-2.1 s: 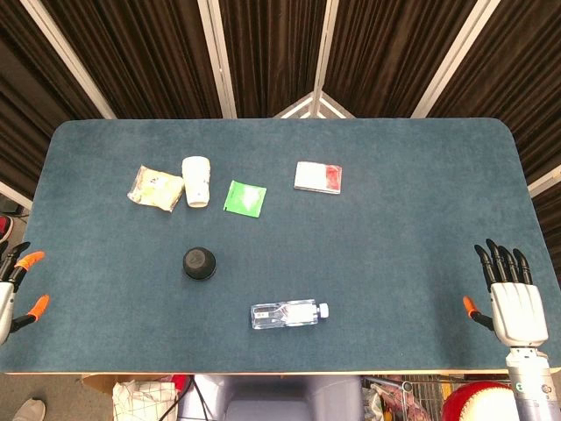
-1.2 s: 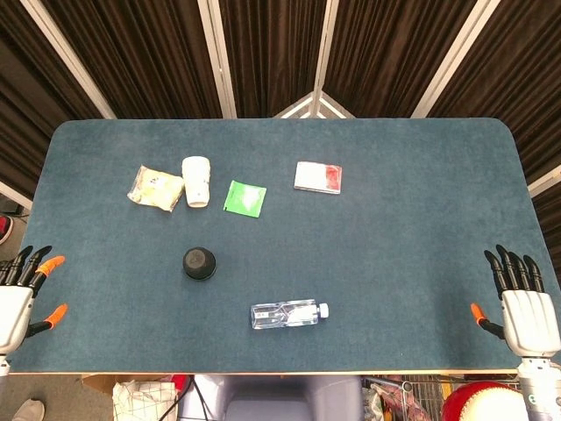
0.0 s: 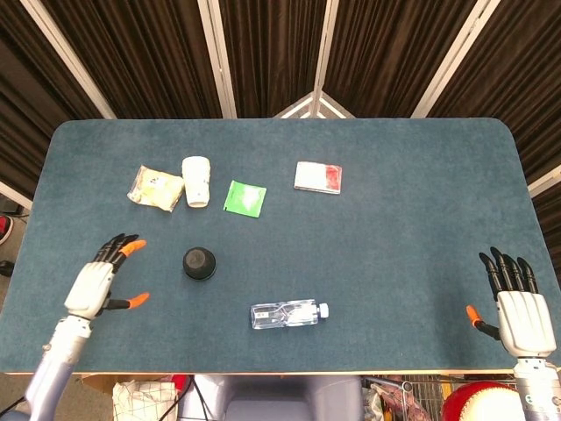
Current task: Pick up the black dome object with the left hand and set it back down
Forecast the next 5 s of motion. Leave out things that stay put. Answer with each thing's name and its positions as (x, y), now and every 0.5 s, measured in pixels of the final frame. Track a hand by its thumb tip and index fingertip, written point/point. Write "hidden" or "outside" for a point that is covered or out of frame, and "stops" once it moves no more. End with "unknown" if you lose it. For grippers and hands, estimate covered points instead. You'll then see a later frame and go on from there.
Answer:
black dome cup: (199, 263) (199, 263) (199, 263) (199, 263) (200, 264) (201, 267) (197, 266) (210, 258) (221, 244) (220, 236) (204, 241)
black round base: (200, 265) (200, 265) (200, 265) (200, 265) (201, 266) (202, 268) (198, 268) (211, 260) (223, 245) (222, 238) (206, 243)
left robot hand: (149, 294)/(146, 242) (181, 291)/(177, 242) (197, 288)/(192, 240) (203, 287)/(198, 241) (205, 288)/(201, 242) (206, 288)/(202, 242) (202, 286)/(198, 241) (216, 280)/(212, 233) (229, 268)/(225, 216) (228, 262)/(225, 209) (212, 265)/(209, 217)
right robot hand: (468, 306)/(480, 253) (467, 305)/(478, 253) (463, 304)/(474, 252) (462, 305)/(473, 253) (462, 306)/(472, 254) (460, 305)/(470, 253) (458, 306)/(467, 254) (458, 307)/(469, 255) (458, 309)/(469, 256) (456, 309)/(465, 257) (453, 308)/(462, 255)

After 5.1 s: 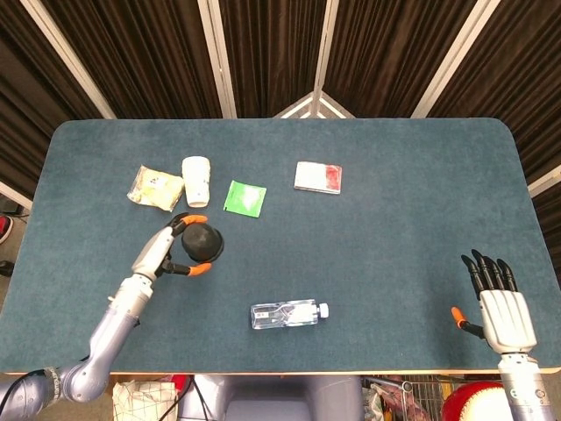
black dome cup: (202, 242) (181, 230) (182, 232) (182, 233) (171, 237) (188, 250) (195, 258) (201, 261) (204, 262) stops
black round base: (204, 244) (185, 231) (186, 234) (185, 235) (174, 239) (191, 251) (198, 260) (203, 263) stops
left robot hand: (210, 265)/(207, 218) (197, 260)/(188, 198) (194, 258)/(189, 207) (194, 258)/(190, 207) (183, 261)/(178, 213) (197, 271)/(193, 229) (202, 279)/(200, 239) (205, 282)/(205, 243) (202, 279)/(204, 239) (200, 274)/(200, 233) (206, 274)/(206, 233)
right robot hand: (453, 308)/(462, 255) (452, 308)/(460, 255) (451, 308)/(461, 256) (450, 309)/(458, 257) (448, 309)/(456, 258) (447, 309)/(454, 257) (445, 310)/(452, 258) stops

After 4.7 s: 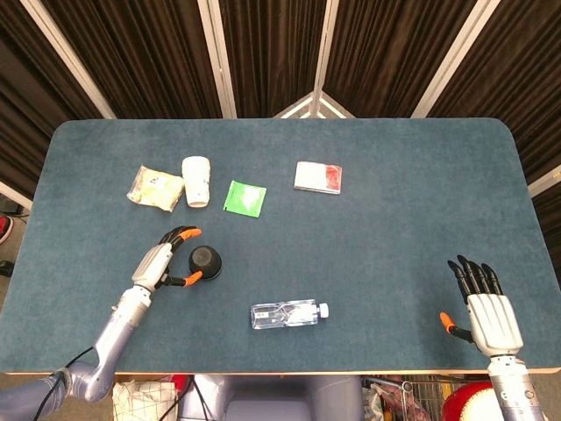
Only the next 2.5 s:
black dome cup: (205, 262) (207, 263) (224, 256) (242, 258) (249, 261) (249, 261)
left robot hand: (202, 273)/(201, 232) (209, 275)/(210, 234) (227, 270)/(227, 229) (245, 272)/(248, 232) (252, 280)/(256, 234) (249, 276)/(251, 219)

